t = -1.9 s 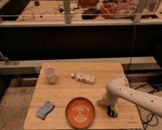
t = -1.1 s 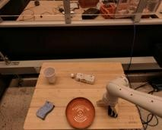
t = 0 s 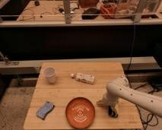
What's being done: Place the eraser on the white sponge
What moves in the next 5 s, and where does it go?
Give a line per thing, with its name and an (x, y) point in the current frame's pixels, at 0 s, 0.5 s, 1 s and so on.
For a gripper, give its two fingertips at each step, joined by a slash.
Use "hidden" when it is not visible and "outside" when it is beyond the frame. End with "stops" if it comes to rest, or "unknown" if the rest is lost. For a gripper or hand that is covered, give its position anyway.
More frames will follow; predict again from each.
black eraser with white stripe: (113, 109) (113, 109) (113, 109) (112, 106) (110, 103) (109, 100) (107, 97) (104, 94) (98, 92) (93, 91) (87, 91)
robot's right gripper: (114, 113)/(97, 103) (114, 113)/(97, 103) (114, 113)/(97, 103) (113, 112)/(97, 103) (112, 111)/(98, 103) (106, 106)/(102, 103) (103, 101)/(102, 100) (100, 98)/(98, 98) (94, 96)/(93, 96) (89, 96)/(88, 95) (84, 96)/(83, 95)

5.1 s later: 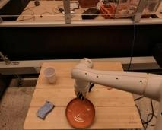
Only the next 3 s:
black eraser with white stripe: (86, 91) (82, 91) (75, 91) (70, 92) (62, 93) (57, 94) (55, 95)
robot's right gripper: (82, 96)/(80, 95) (78, 96)/(77, 96) (73, 96)/(72, 96) (66, 97)/(65, 97) (59, 100)/(57, 100) (55, 101)/(54, 101) (52, 102)/(51, 102)

